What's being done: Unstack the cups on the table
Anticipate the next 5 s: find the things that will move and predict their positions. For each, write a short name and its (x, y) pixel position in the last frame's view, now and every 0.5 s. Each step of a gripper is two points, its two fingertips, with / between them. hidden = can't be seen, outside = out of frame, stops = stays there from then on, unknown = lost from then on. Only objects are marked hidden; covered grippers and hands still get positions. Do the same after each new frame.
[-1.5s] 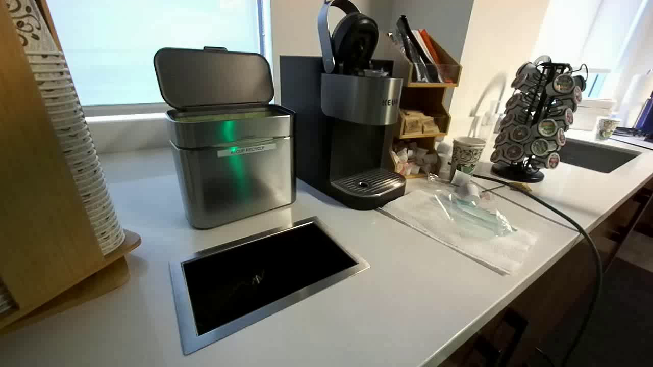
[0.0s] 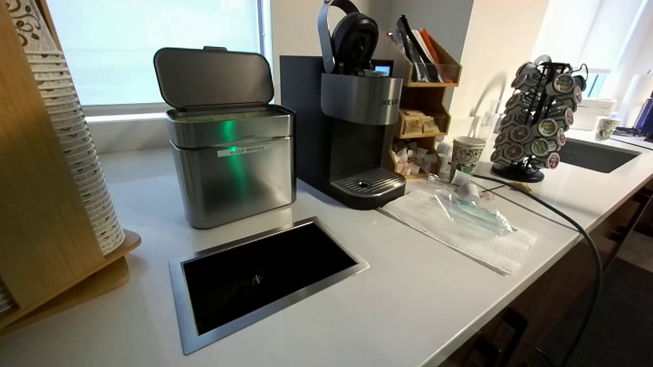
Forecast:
gripper: outside outside outside outside outside/(628, 85) (647, 100)/(589, 100) (573, 114)/(527, 110) (561, 117)/(517, 111) (505, 131)/(474, 117) (498, 138)/(469, 123) (491, 151)/(463, 135)

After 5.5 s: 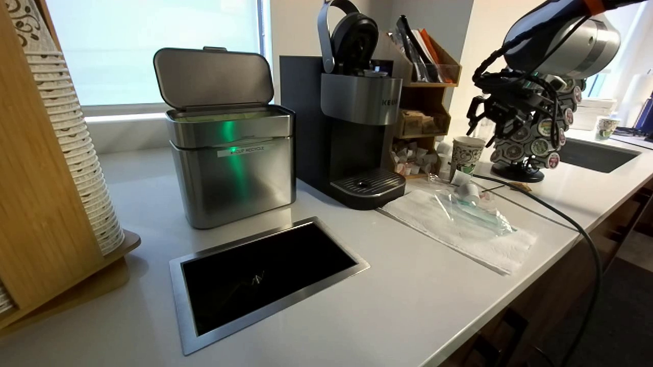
patterned paper cup (inner): (466, 156) (463, 155) (464, 152) (475, 135) (480, 140) (473, 143) (476, 142) (476, 139) (480, 139) (485, 150) (491, 159)
patterned paper cup (outer): (465, 159) (462, 158) (463, 155) (474, 139) (479, 144) (472, 147) (475, 146) (475, 143) (479, 143) (484, 154) (490, 163)
gripper: (487, 147)/(469, 136) (480, 146)/(477, 144) (480, 141)/(479, 141) (496, 116)/(495, 116) (503, 130)/(502, 130) (494, 132)/(493, 131) (498, 133)/(497, 133) (486, 127)/(485, 127) (499, 126)/(498, 125) (510, 140)/(508, 139) (510, 149)/(509, 148)

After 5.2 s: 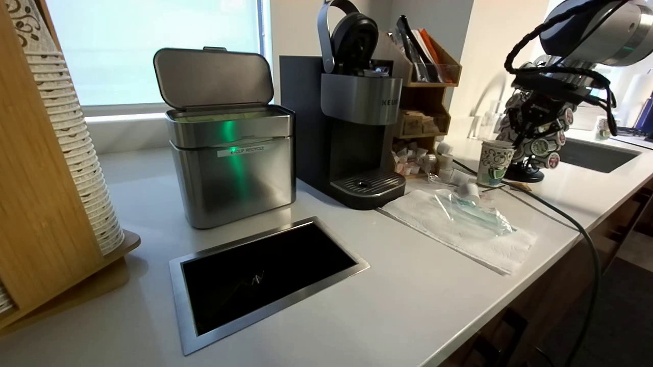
patterned paper cup (inner): (494, 161) (494, 146) (490, 137) (482, 125) (483, 118) (495, 106) (506, 104) (516, 119) (526, 135) (531, 147) (533, 157)
patterned paper cup (outer): (493, 165) (492, 151) (480, 159) (471, 160) stops
gripper: (516, 150)/(515, 149) (517, 134)/(516, 134) (513, 122)/(512, 121) (499, 114)/(498, 114) (507, 105)/(506, 104) (522, 89)/(521, 88) (519, 90)/(517, 89) (514, 98)/(513, 98) (554, 117)/(552, 116) (556, 116)/(554, 116) (554, 131)/(553, 131)

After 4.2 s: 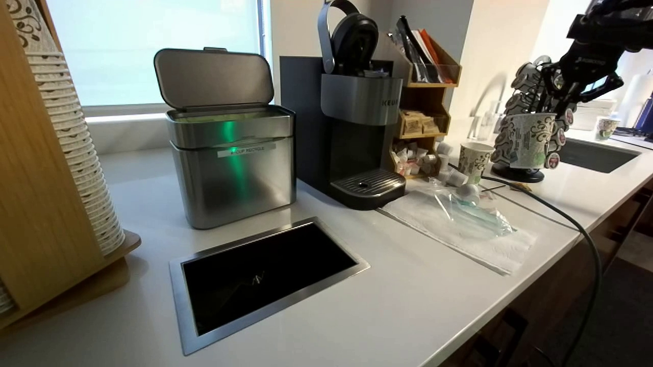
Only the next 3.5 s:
patterned paper cup (inner): (530, 141) (532, 151) (534, 162) (535, 172) (532, 177) (526, 181) (521, 185) (515, 189)
gripper: (556, 118)/(554, 117) (553, 118)/(551, 118) (558, 137)/(556, 137) (560, 152)/(558, 151) (556, 158)/(554, 158) (550, 162)/(548, 162) (536, 162)/(534, 162) (541, 168)/(522, 160)

